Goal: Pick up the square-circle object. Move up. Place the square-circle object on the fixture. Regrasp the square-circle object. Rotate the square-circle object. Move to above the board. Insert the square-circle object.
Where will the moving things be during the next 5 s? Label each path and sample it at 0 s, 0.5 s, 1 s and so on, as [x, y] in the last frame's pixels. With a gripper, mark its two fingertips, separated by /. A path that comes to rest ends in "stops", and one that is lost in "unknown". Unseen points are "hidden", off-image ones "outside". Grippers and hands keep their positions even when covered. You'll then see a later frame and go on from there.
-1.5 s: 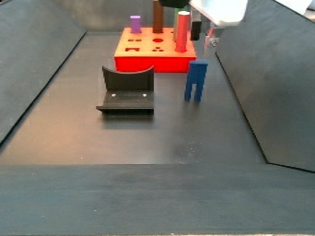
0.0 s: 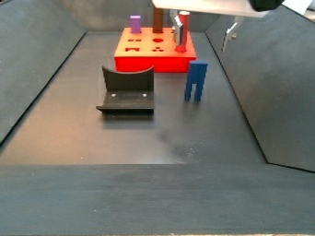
blue two-legged square-circle peg: [196, 80] [196, 80] [196, 80] [197, 80] [201, 64] [206, 43] [208, 31] hidden hidden hidden hidden
gripper: [181, 45]/[220, 50] [181, 47]/[219, 48] [181, 61]/[217, 61] [186, 76]/[207, 76] [190, 65]/[206, 66] [194, 44]/[212, 45] [199, 14]/[219, 16] outside outside outside outside

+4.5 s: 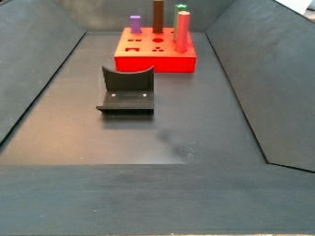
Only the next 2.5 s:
blue two-legged square-circle peg: hidden hidden hidden [174, 1] [173, 4] [177, 10]
gripper: outside outside outside outside outside [171, 5]/[182, 4]

